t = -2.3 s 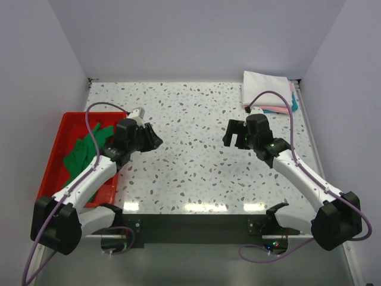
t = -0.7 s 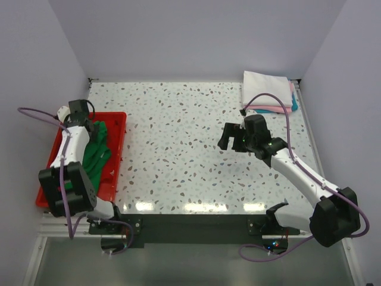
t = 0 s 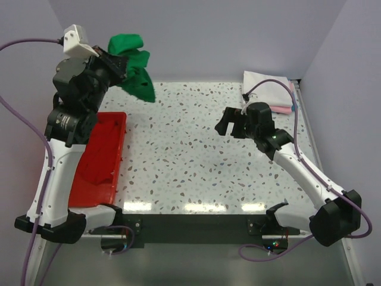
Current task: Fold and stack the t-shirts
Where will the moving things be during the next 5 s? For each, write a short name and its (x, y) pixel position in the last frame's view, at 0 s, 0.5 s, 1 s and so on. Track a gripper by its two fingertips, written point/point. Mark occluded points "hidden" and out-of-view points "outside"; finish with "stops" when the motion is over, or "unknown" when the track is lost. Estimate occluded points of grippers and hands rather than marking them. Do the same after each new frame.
green t-shirt: (132, 67) (181, 118) (194, 147) (194, 146) (195, 140) (214, 137) (232, 139) (232, 139) (232, 139) (219, 140) (204, 140)
robot's left gripper: (124, 58)/(125, 57) (151, 108)/(162, 104) (152, 146)/(159, 143) (155, 145)/(164, 142) (147, 130)/(147, 130) (129, 114)/(129, 114) (167, 129)/(175, 128) (180, 129)/(189, 129) (185, 130)/(192, 131) (179, 111)/(179, 111) (120, 76)/(120, 76)
robot's right gripper: (216, 127)/(235, 129) (217, 131)/(235, 134) (223, 161)/(241, 164) (230, 158)/(247, 165) (246, 136)/(246, 136) (266, 106)/(266, 106) (262, 101)/(262, 101) (260, 101)/(260, 102) (259, 103)/(259, 103) (264, 102)/(264, 102) (293, 100)/(293, 100)

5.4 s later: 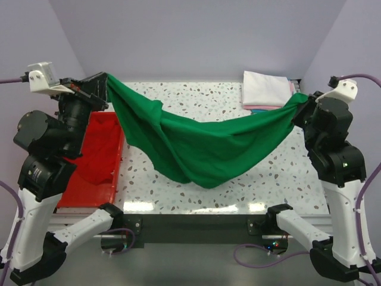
green t-shirt: (193, 141) (200, 148) (201, 142) (201, 142) (201, 142) (201, 142) (201, 143) (198, 138) (194, 133) (192, 130) (191, 129)
robot's left gripper: (107, 71)/(107, 71) (163, 76)/(169, 75) (145, 117)/(155, 112) (154, 165)/(161, 161) (162, 172)/(169, 169) (165, 175)/(172, 171) (167, 173)/(167, 173) (144, 158)/(144, 158) (132, 154)/(132, 154) (130, 148)/(130, 148) (125, 146)/(125, 146)
robot's right gripper: (300, 104)/(300, 104) (259, 127)/(274, 132) (212, 155)/(221, 153) (192, 176)/(199, 172) (189, 180)/(195, 176) (192, 177)/(192, 177) (194, 163)/(194, 163) (248, 77)/(250, 78) (250, 90)/(255, 91) (248, 129)/(258, 130) (251, 122)/(251, 122)

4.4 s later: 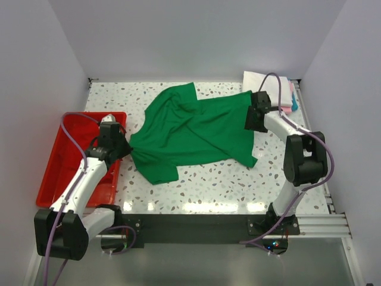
robot's left gripper: (130, 149)/(130, 149) (127, 147)/(127, 147) (123, 145)/(123, 145) (124, 145)/(124, 145) (124, 143)/(124, 143) (125, 144)/(125, 144) (124, 143)/(124, 143) (123, 142)/(123, 142) (124, 141)/(124, 141) (125, 141)/(125, 141) (122, 140)/(122, 140)
robot's right gripper: (250, 128)/(260, 130) (249, 125)/(249, 125) (261, 99)/(261, 99) (255, 116)/(267, 119) (241, 150)/(252, 155) (242, 143)/(244, 144) (255, 142)/(256, 142) (252, 149)/(262, 152) (247, 171)/(256, 175) (244, 173)/(247, 175) (259, 148)/(259, 148)

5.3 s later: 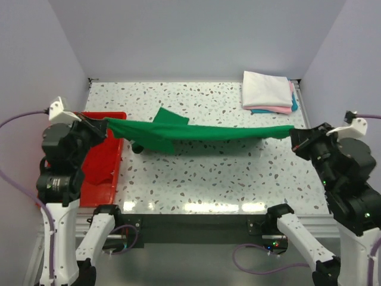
green t-shirt: (185, 132) (188, 126) (186, 99) (191, 65) (197, 123) (195, 126) (194, 127) (194, 124) stops
robot's left gripper: (106, 120)/(106, 120) (98, 85)/(98, 85) (112, 2)/(112, 2) (122, 61)/(122, 61) (135, 154)/(135, 154) (130, 159)/(130, 159) (132, 145)/(132, 145) (133, 133)/(133, 133) (134, 128)/(134, 128) (122, 128)/(130, 119) (130, 150)/(136, 144)
robot's right gripper: (292, 128)/(292, 128) (285, 96)/(285, 96) (268, 24)/(268, 24) (274, 77)/(274, 77) (260, 160)/(260, 160) (265, 163)/(265, 163) (263, 146)/(263, 146) (262, 135)/(262, 135) (262, 135)/(262, 135) (261, 129)/(271, 138) (260, 148)/(267, 154)

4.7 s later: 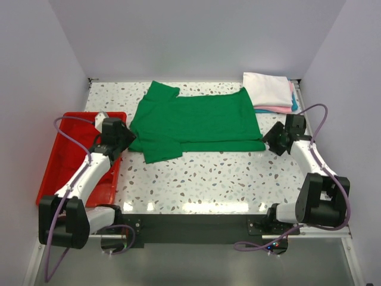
green t-shirt: (195, 122) (195, 122) (195, 122) (196, 124) (198, 135) (198, 138) stops
robot's left gripper: (127, 141)/(133, 134) (131, 152)/(137, 146) (134, 151)/(136, 149) (133, 147)/(133, 147) (132, 165)/(132, 165) (133, 166)/(139, 161) (150, 180)/(157, 176) (154, 175)/(160, 172) (156, 172)/(160, 170) (154, 168)/(158, 166) (152, 164)/(158, 161)
robot's right gripper: (261, 141)/(269, 148) (259, 149)/(266, 155) (260, 150)/(262, 152) (269, 149)/(269, 149) (271, 167)/(272, 168) (270, 160)/(277, 166) (242, 158)/(250, 160) (205, 171)/(214, 170) (182, 175)/(190, 173) (180, 175)/(185, 175) (178, 164)/(178, 164)

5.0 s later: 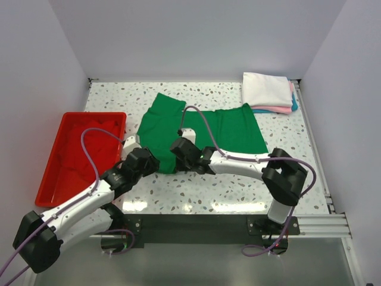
robot's left gripper: (152, 164)/(158, 161) (147, 159)/(150, 157) (144, 167)/(144, 167) (143, 168)/(143, 168) (144, 162)/(145, 161) (151, 153)/(157, 149) (153, 150)/(161, 146) (157, 149)/(164, 144) (161, 147)/(161, 147) (162, 135)/(162, 135) (158, 130)/(158, 130)
robot's right gripper: (178, 164)/(178, 164) (179, 141)/(179, 141) (178, 131)/(178, 131) (179, 128)/(179, 128) (179, 125)/(188, 127) (174, 141)/(182, 141) (180, 143)/(188, 143) (181, 143)/(188, 143) (183, 143)/(190, 143) (186, 139)/(192, 139) (189, 137)/(196, 137)

